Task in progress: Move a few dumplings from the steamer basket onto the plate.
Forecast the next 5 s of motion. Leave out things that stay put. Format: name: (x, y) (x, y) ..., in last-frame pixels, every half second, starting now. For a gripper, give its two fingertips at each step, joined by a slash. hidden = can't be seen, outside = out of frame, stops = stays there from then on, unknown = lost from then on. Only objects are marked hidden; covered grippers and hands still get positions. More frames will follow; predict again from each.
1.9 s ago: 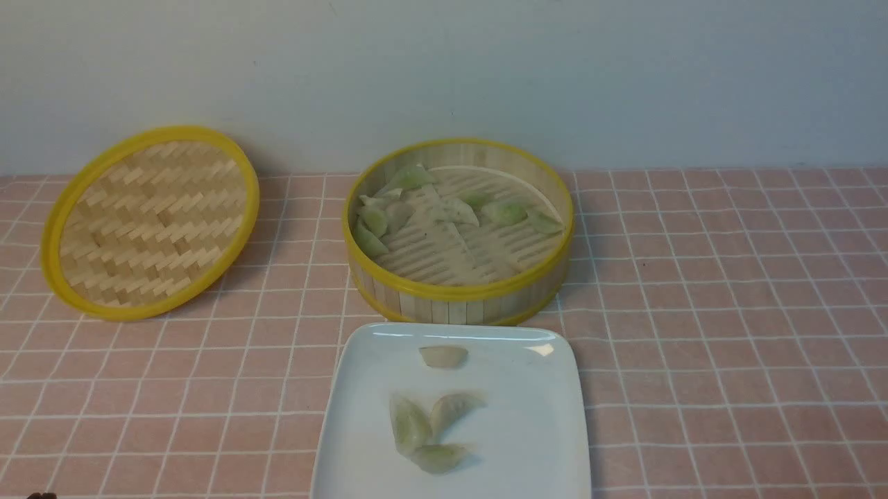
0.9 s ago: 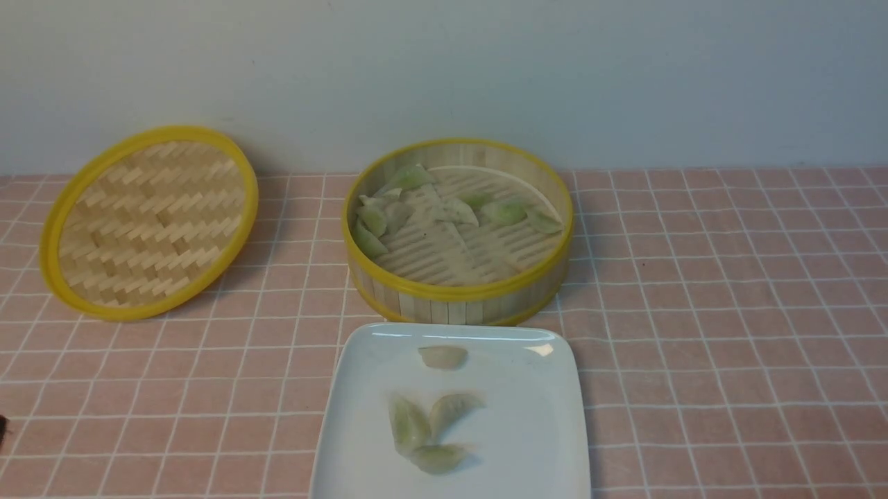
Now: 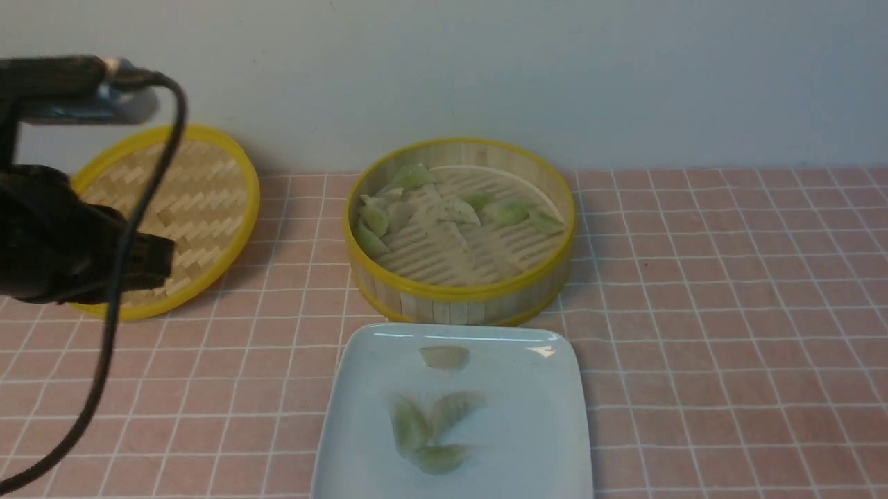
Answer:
speckled white dumpling: (455, 211) (455, 211) hidden hidden (463, 176) (459, 151) (448, 302) (422, 374) stops
robot's left gripper: (157, 267)/(157, 267) (365, 212)/(366, 213) (438, 184)/(472, 198) (440, 215)/(465, 227) (447, 183)/(448, 184) (427, 125)/(429, 126) (407, 348)/(409, 349) (395, 358)/(427, 374) (359, 257)/(359, 257) (190, 350)/(190, 350) (139, 386)/(139, 386)
robot's right gripper: outside outside outside (882, 363)/(882, 363) (880, 385)/(880, 385) (877, 386)/(877, 386) (869, 389)/(869, 389) (856, 305)/(856, 305) (681, 171)/(681, 170) (533, 154)/(545, 148) (521, 216)/(552, 192)

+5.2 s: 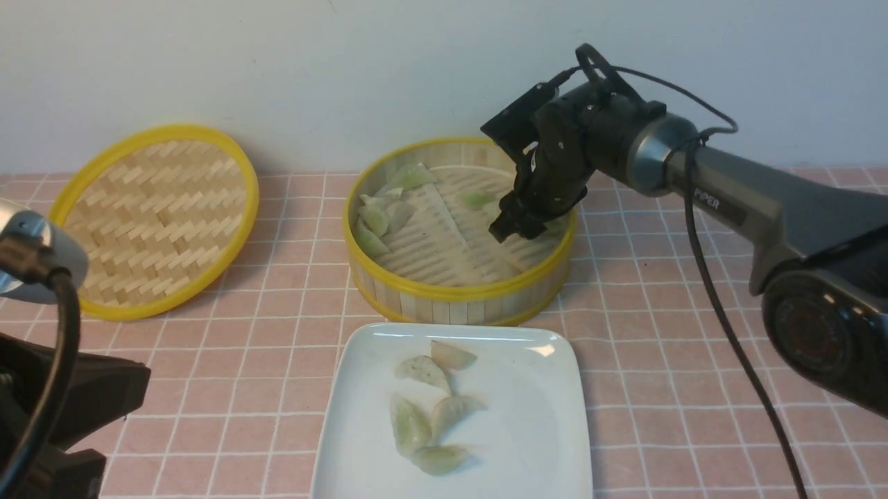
slim green dumpling: hidden hidden (506, 272) (493, 444) stops
plump green dumpling: hidden hidden (509, 212) hidden (512, 212) (512, 169) (512, 164) (515, 311) (516, 400) stops
robot's left gripper: (138, 385)/(138, 385) (138, 385)/(138, 385) (134, 383)/(134, 383) (129, 380)/(129, 380) (127, 379)/(127, 379) (126, 383)/(126, 383) (123, 391)/(123, 391) (121, 394)/(121, 394) (121, 394)/(121, 394) (128, 368)/(128, 368) (149, 263)/(149, 263)
robot's right gripper: (521, 226)/(545, 207) (525, 178)/(538, 171) (506, 290)/(522, 286) (480, 296)/(529, 274) (492, 195)/(537, 178) (493, 219)/(526, 206) (479, 124)/(518, 117) (491, 386)/(533, 364) (491, 402)/(542, 374) (635, 237)/(650, 230) outside

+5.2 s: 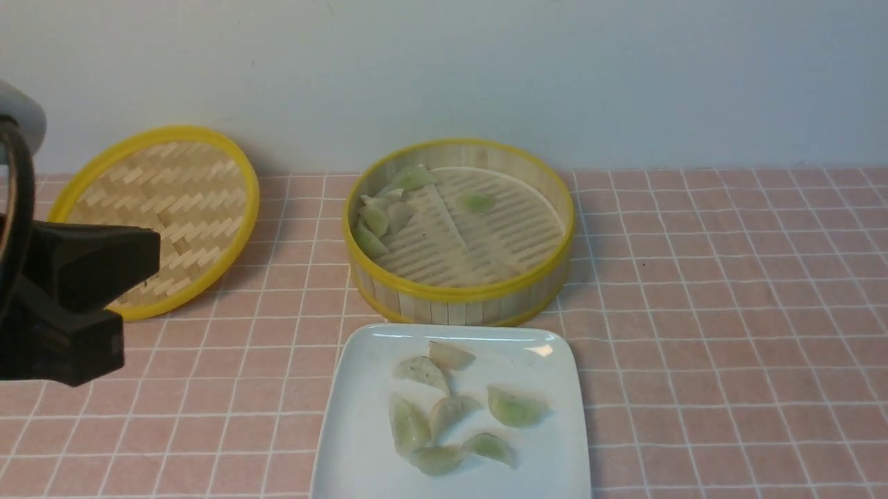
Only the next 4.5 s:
robot's left gripper: (156, 255)/(156, 255) outside outside outside outside stops

